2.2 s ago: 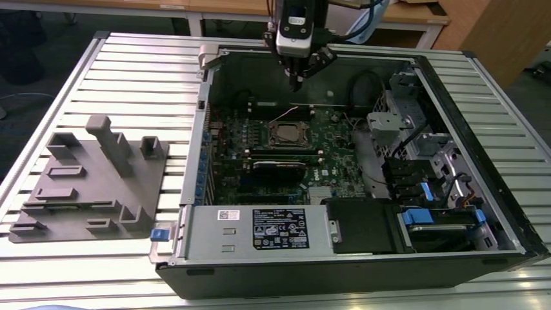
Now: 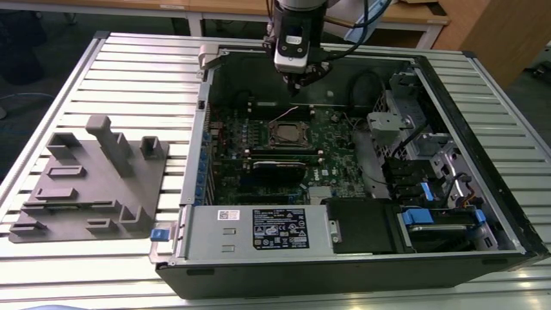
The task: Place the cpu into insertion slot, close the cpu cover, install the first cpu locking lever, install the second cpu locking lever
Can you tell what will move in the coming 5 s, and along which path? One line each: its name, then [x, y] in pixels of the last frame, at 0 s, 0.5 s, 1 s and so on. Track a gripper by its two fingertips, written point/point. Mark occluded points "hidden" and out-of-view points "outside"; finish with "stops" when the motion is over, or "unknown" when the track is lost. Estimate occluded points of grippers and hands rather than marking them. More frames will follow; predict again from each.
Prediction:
gripper: [295, 94]/[295, 94] [295, 95]/[294, 94] [294, 97]/[294, 97] [294, 98]/[294, 97] [294, 100]/[293, 100] [293, 102]/[293, 102] [292, 102]/[291, 101] [291, 104]/[290, 104] [290, 108]/[290, 107] stops

